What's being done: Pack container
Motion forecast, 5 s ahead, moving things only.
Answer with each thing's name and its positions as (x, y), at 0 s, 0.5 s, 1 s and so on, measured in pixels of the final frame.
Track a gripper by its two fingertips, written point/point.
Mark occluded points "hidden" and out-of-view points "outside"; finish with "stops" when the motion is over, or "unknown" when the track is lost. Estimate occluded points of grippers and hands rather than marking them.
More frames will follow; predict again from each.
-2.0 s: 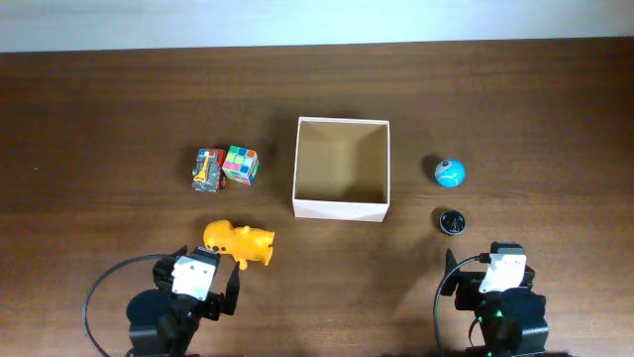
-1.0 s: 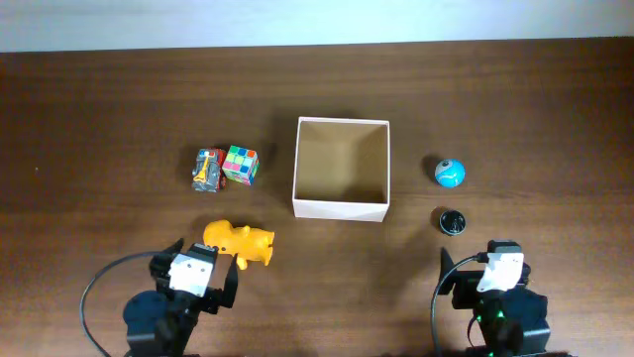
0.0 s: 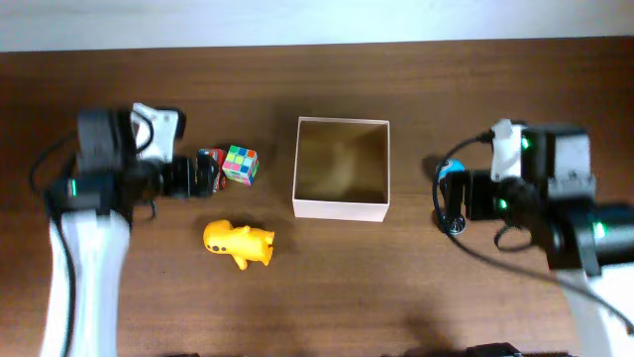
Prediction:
grey and red toy truck: (209, 170) (209, 170) (209, 170) (209, 170) (210, 170) (212, 149) (261, 118) (329, 126) (322, 142) (315, 162) (314, 168)
robot's left gripper: (167, 165)/(216, 167) (181, 181)/(223, 183) (185, 162)/(217, 167) (202, 178)/(236, 189) (203, 187)/(231, 192) (200, 178)/(226, 181) (255, 123)/(283, 132) (308, 142)/(329, 159) (305, 162)/(332, 166) (301, 165)/(336, 167) (298, 164)/(329, 167)
robot's right gripper: (442, 180)/(497, 178) (456, 182)/(506, 199) (469, 181)/(518, 201) (469, 181)/(518, 202) (469, 183)/(519, 204) stops

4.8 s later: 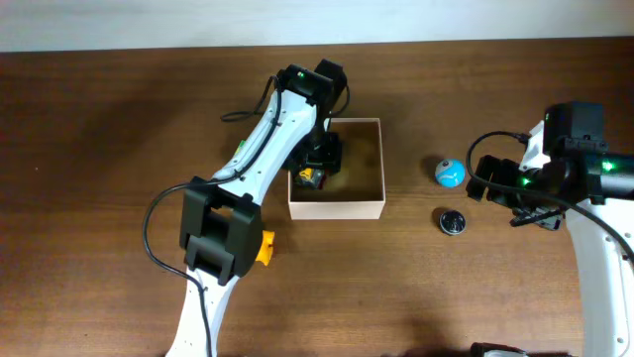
grey and red toy truck: (314, 168) (314, 168) (314, 168) (309, 166) (300, 164) (296, 163) stops
multicolored puzzle cube: (249, 160) hidden (249, 160) (249, 160) (249, 160) (249, 160) (249, 160) (249, 160) (249, 159) (266, 152) (310, 135)
open white cardboard box: (336, 169) (336, 169) (336, 169) (332, 169) (326, 169) stops
robot's left gripper: (298, 172)/(331, 174) (301, 135)/(327, 141) (327, 173)/(341, 179) (321, 166)/(335, 172) (310, 158)/(329, 160) (294, 127)/(330, 137) (218, 102)/(259, 109) (229, 150)/(255, 156) (234, 162)/(262, 170) (236, 166)/(258, 172) (280, 104)/(306, 114)

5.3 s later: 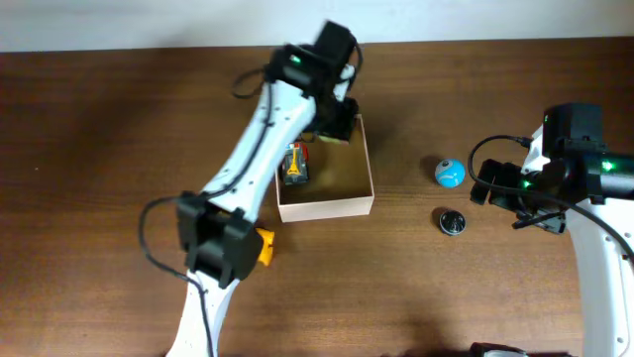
multicolored puzzle cube: (337, 125) (348, 137) (359, 150) (359, 150) (359, 150) (359, 150) (359, 150) (359, 150) (359, 150) hidden hidden
yellow toy animal: (239, 243) hidden hidden hidden (239, 243) (239, 243) (239, 243) (237, 244) (258, 190) (327, 164) (354, 179)
open white cardboard box: (323, 168) (328, 167) (334, 167) (334, 167) (334, 167) (334, 167) (334, 167) (334, 167) (334, 167) (334, 167) (338, 169)
robot's left gripper: (323, 128)/(349, 132) (326, 153)/(351, 155) (327, 151)/(370, 155) (310, 115)/(358, 124) (204, 95)/(264, 103) (207, 221)/(256, 229) (223, 237)/(259, 242) (241, 239)/(242, 239) (248, 182)/(250, 182) (329, 137)/(332, 138) (349, 173)/(365, 175)

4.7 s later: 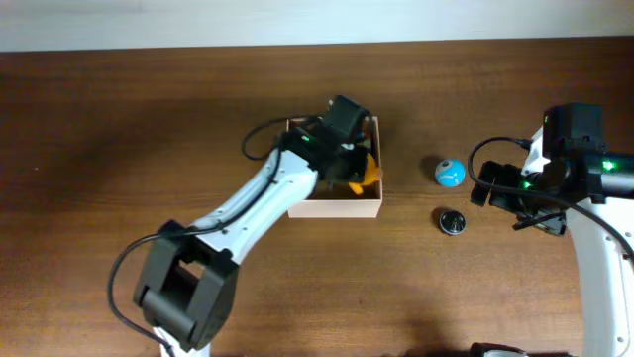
multicolored puzzle cube: hidden hidden (371, 156) hidden hidden hidden hidden hidden (383, 166) hidden hidden
yellow toy animal: (350, 172) (357, 183) (364, 192) (374, 200) (382, 205) (382, 205) (382, 205) (379, 202) (369, 189) hidden hidden
open white cardboard box: (334, 167) (342, 171) (348, 175) (357, 182) (365, 187) (365, 187) (365, 187) (364, 187) (363, 186) stops
robot's left gripper: (350, 164)/(352, 164) (349, 169)/(367, 170) (337, 164)/(356, 167) (358, 174)/(381, 181) (357, 175)/(395, 185) (368, 179)/(405, 190) (375, 191)/(404, 199) (384, 199)/(385, 199) (368, 164)/(369, 164) (382, 189)/(383, 190) (362, 194)/(391, 211)

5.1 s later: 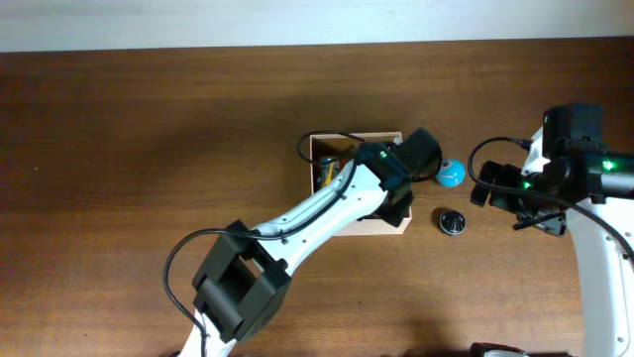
blue ball: (450, 173) (450, 173) (450, 173) (450, 173) (450, 173) (450, 173) (455, 169) hidden hidden (356, 162) (356, 162)
robot's left gripper: (358, 192)/(390, 210) (319, 149)/(368, 166) (205, 137)/(259, 139) (164, 139)/(219, 133) stops
robot's right gripper: (474, 194)/(525, 215) (474, 193)/(525, 213) (474, 185)/(526, 204) (461, 172)/(507, 186) (430, 172)/(473, 180) (435, 169)/(465, 174) (444, 176)/(460, 179) (386, 128)/(404, 127) (342, 158)/(372, 153) (395, 146)/(432, 146) (474, 159)/(531, 170)

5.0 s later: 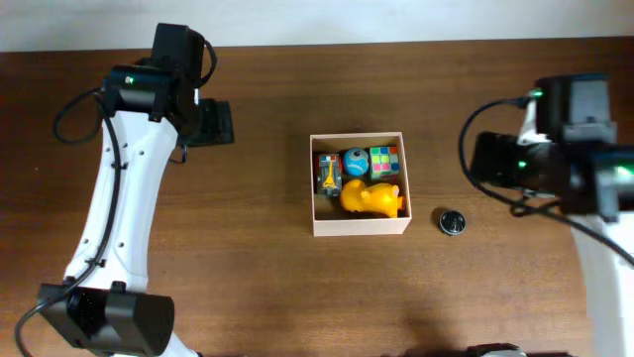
robot's right gripper: (474, 159)/(531, 170) (443, 201)/(489, 212) (430, 209)/(470, 219) (434, 217)/(472, 229) (437, 219)/(466, 230) (441, 222)/(463, 229) (441, 174)/(476, 184) (433, 208)/(467, 219) (435, 213)/(463, 223) (441, 216)/(462, 224) (450, 176)/(485, 189)

